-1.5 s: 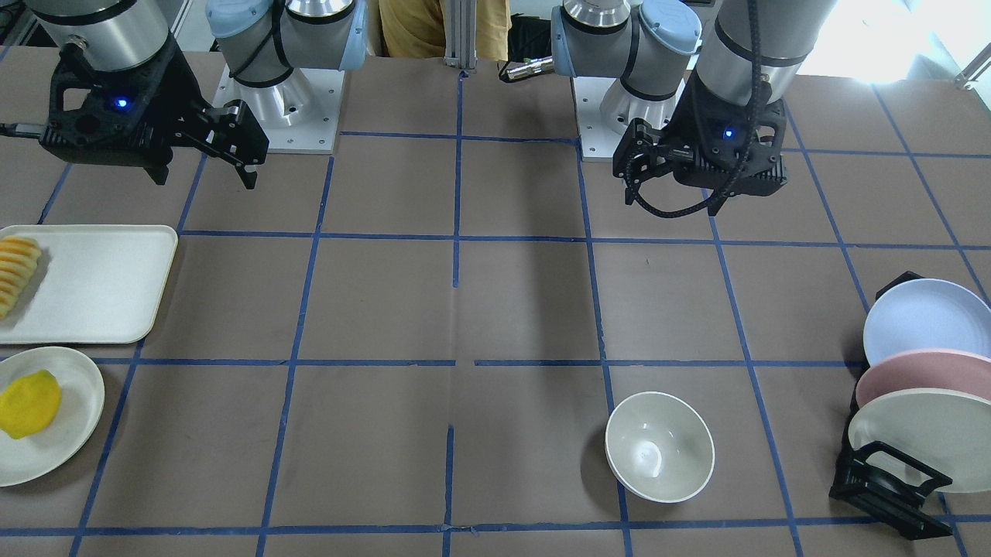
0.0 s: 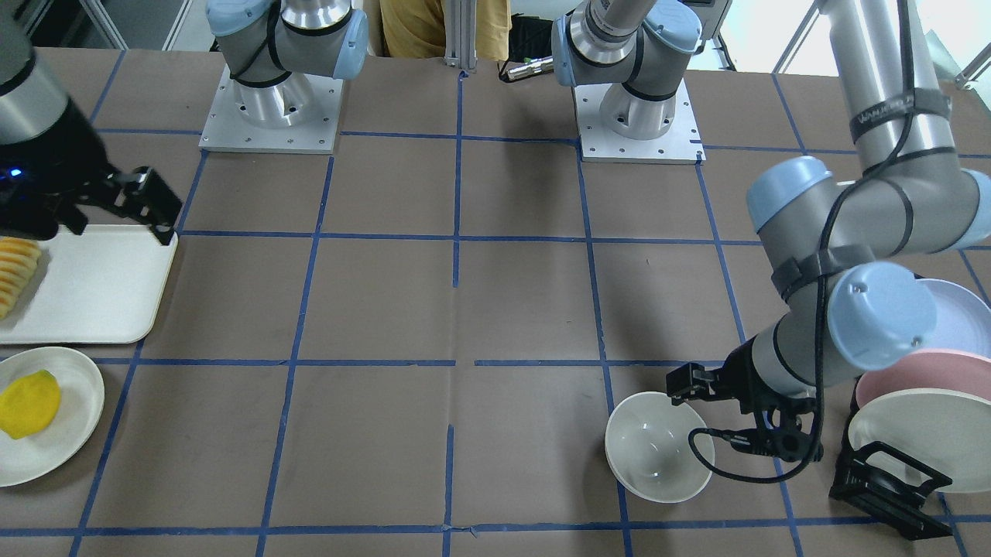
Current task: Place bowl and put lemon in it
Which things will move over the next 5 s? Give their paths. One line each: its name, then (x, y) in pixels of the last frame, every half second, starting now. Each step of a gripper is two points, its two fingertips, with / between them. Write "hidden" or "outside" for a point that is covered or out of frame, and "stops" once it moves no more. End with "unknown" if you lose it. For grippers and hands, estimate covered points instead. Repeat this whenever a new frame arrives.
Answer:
white bowl: (660, 447) (656, 445) (652, 444) (623, 430) (530, 382) (485, 362) (470, 357) (457, 353) stops
yellow lemon: (28, 404) (28, 404) (28, 404) (28, 404) (28, 404) (52, 385) (91, 356) (147, 333) (284, 337) (421, 340) (440, 351)
robot's left gripper: (735, 415)/(674, 408) (714, 448)/(661, 441) (696, 447)/(677, 445) (687, 445)/(687, 445) (585, 392)/(585, 392) (512, 356)/(512, 356) (506, 352)/(500, 353) (584, 316)/(529, 315) (702, 234)/(629, 225) (697, 208)/(624, 199) (694, 207)/(620, 197)
robot's right gripper: (143, 255)/(63, 243) (62, 322)/outside (45, 364)/outside (46, 389)/outside (62, 396)/(1, 393) (51, 382)/(7, 381) (68, 341)/(23, 341) (193, 313)/(146, 308) (359, 304)/(313, 300) (446, 325)/(404, 324) (467, 339)/(428, 338)

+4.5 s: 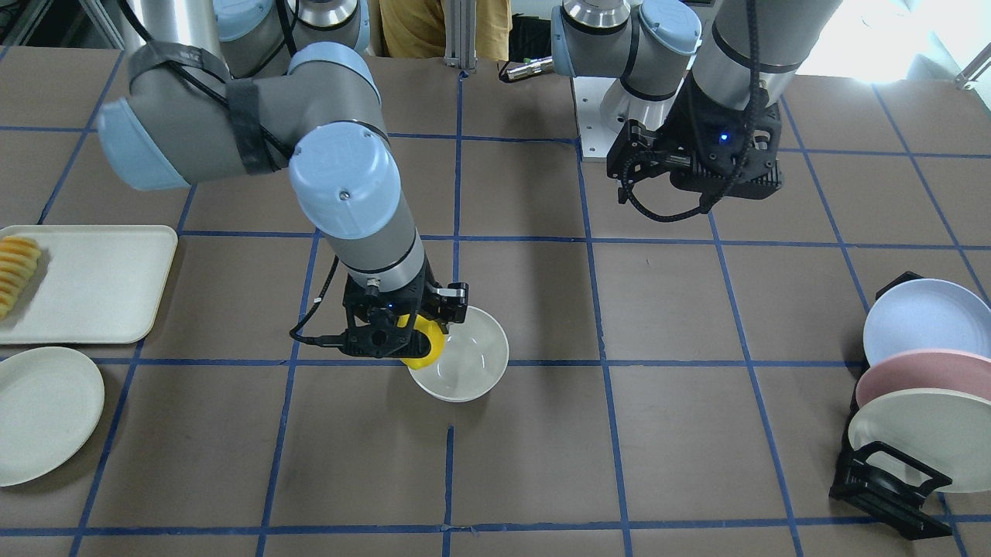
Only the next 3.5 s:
yellow lemon: (421, 340) (440, 351) (452, 355) (458, 357) stops
robot's right gripper: (446, 325)/(404, 324) (467, 339)/(428, 338) (481, 341)/(443, 341) (482, 344)/(446, 344) (480, 344)/(444, 343) (485, 343)/(431, 342) (453, 328)/(390, 326) (312, 279)/(244, 263)

